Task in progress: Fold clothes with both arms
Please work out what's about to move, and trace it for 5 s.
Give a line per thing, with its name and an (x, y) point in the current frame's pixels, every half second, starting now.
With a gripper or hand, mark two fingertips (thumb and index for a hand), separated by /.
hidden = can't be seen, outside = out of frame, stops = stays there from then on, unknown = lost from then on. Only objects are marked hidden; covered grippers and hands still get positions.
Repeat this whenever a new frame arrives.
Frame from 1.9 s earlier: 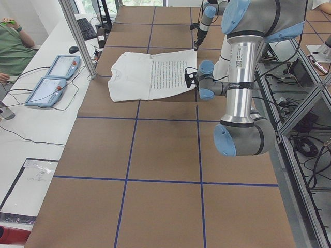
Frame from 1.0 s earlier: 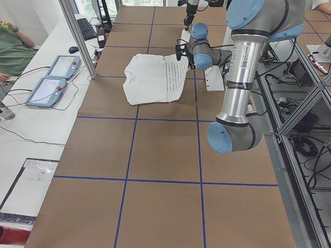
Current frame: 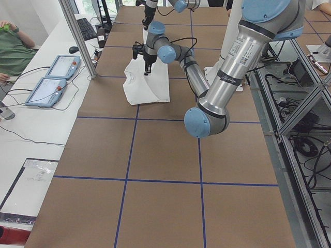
white printed T-shirt: (148, 76) (147, 78) (146, 79) (146, 79) (146, 79) (146, 79) (146, 79) (146, 79) (146, 79) (145, 82) (142, 88)
green-handled rod: (5, 27) (5, 27) (5, 27) (5, 27) (6, 28) (7, 29) (8, 30) (8, 33) (7, 38) (6, 41) (5, 43)
hand on the right: (3, 25)/(0, 24) (3, 25)/(0, 24) (3, 24)/(0, 24) (3, 24)/(0, 24) (3, 24)/(0, 24) (4, 25)/(0, 26) (4, 26)/(0, 27) (4, 28)/(0, 30) (3, 32)/(0, 34) (3, 35)/(0, 38) (3, 37)/(0, 40)
robot's left gripper: (146, 75)/(146, 74) (134, 88)/(134, 88) (130, 96)/(130, 95) (132, 97)/(134, 91) (148, 97)/(150, 86) (162, 100)/(163, 89) (164, 102)/(164, 92) (163, 103)/(163, 94) (163, 99)/(163, 98) (161, 100)/(161, 100) (141, 109)/(141, 109)
robot's right gripper: (146, 29)/(146, 29) (135, 40)/(136, 40) (133, 48)/(134, 48) (133, 50)/(135, 47) (133, 51)/(136, 44) stops

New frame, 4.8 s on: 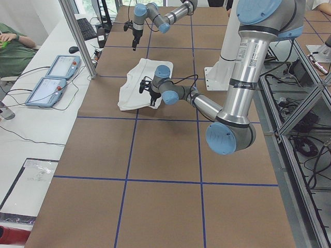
white printed T-shirt: (144, 85) (138, 92) (132, 99) (129, 102) stops
robot's left gripper: (151, 105)/(152, 105) (123, 115)/(123, 115) (105, 117)/(106, 116) (107, 113)/(112, 106) (109, 112)/(115, 103) (110, 114)/(116, 104) stops
robot's right gripper: (134, 50)/(138, 44) (135, 50)/(138, 44) (136, 52)/(139, 46) (134, 61)/(137, 55) (132, 75)/(135, 69) (131, 81)/(133, 75) (131, 82)/(132, 78) stops

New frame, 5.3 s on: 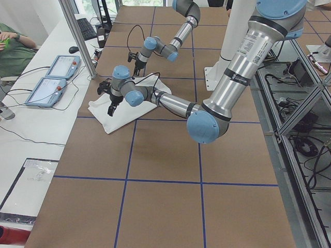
white printed T-shirt: (129, 102) (139, 93) (150, 83) (155, 79) stops
green-handled rod: (5, 41) (4, 36) (3, 31) (5, 26) (9, 21) (9, 16) (7, 12) (5, 8) stops
hand on the left: (5, 43)/(4, 49) outside outside outside outside outside outside outside outside outside (14, 76)/(12, 84)
hand on the right: (3, 36)/(0, 39) (2, 35)/(0, 38) (2, 34)/(0, 37) (3, 30)/(2, 32) (6, 23)/(5, 22) (7, 19)/(5, 17) (7, 17)/(5, 16) stops
robot's right gripper: (133, 79)/(133, 78) (146, 71)/(146, 71) (161, 62)/(161, 62) (168, 63)/(168, 62) (168, 64)/(168, 61) (158, 68)/(159, 60) (158, 72)/(158, 64) (160, 72)/(160, 63) (162, 72)/(161, 63) stops

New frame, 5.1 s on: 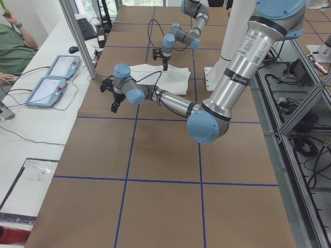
green-handled rod: (4, 7) (4, 7) (4, 7) (4, 7) (4, 7) (4, 7) (4, 7) (4, 7) (7, 10) (9, 15) (8, 20)
robot's right gripper: (164, 70)/(163, 61) (166, 64)/(165, 55) (166, 60)/(163, 51) (161, 69)/(159, 60) (164, 74)/(162, 66) (166, 75)/(165, 68) (166, 74)/(165, 70) (166, 71)/(166, 68) stops

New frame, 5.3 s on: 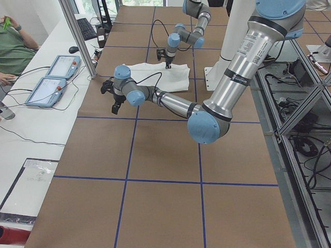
green-handled rod: (7, 23) (9, 13) (7, 11) stops
hand on the right: (7, 20)/(2, 19) (11, 15)/(10, 12) (11, 14)/(10, 10) (11, 14)/(9, 10) stops
robot's left gripper: (116, 113)/(122, 103) (116, 113)/(122, 102) (116, 113)/(122, 102) (116, 109)/(122, 99) (120, 106)/(126, 95) (140, 97)/(144, 85) (165, 87)/(166, 75) (182, 85)/(179, 74) (187, 89)/(184, 78) stops
robot's right gripper: (167, 68)/(167, 68) (167, 61)/(167, 61) (167, 61)/(167, 59) (165, 61)/(164, 54) (163, 53)/(162, 47) (164, 49)/(161, 44) (169, 48)/(169, 45) (173, 49)/(175, 47) (175, 51)/(177, 49) stops

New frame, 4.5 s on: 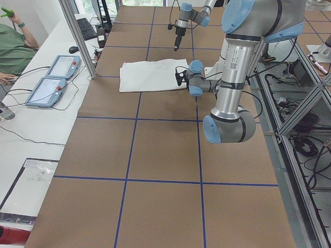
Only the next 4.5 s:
green-handled rod: (6, 13) (6, 13) (6, 12) (6, 12) (7, 11) (6, 12) (7, 12) (7, 13) (8, 21) (9, 30)
hand on the left: (16, 76)/(12, 83) (16, 76)/(12, 83) (16, 76)/(12, 83) (16, 76)/(12, 83) (16, 76)/(12, 83) (16, 76)/(12, 83) (16, 76)/(12, 83) (16, 74)/(13, 81) (17, 61)/(17, 67) (19, 48)/(21, 54)
hand on the right: (9, 16)/(9, 11) (9, 16)/(8, 11) (9, 15)/(8, 11) (10, 15)/(9, 11) (10, 15)/(9, 10) (10, 15)/(8, 11) (10, 15)/(9, 11) (11, 16)/(10, 13) (11, 24)/(9, 23) (10, 33)/(8, 34)
robot's left gripper: (187, 88)/(185, 79) (187, 87)/(185, 80) (187, 87)/(185, 81) (188, 87)/(187, 81) (188, 84)/(187, 83) (187, 82)/(187, 82) (187, 81)/(187, 80) (187, 78)/(187, 77) stops
robot's right gripper: (175, 51)/(177, 49) (175, 51)/(177, 49) (175, 51)/(177, 49) (175, 51)/(177, 49) (177, 53)/(179, 51) (179, 56)/(183, 54) (180, 57)/(184, 55) (180, 58)/(186, 56) (184, 61)/(191, 59) (186, 64)/(193, 62)

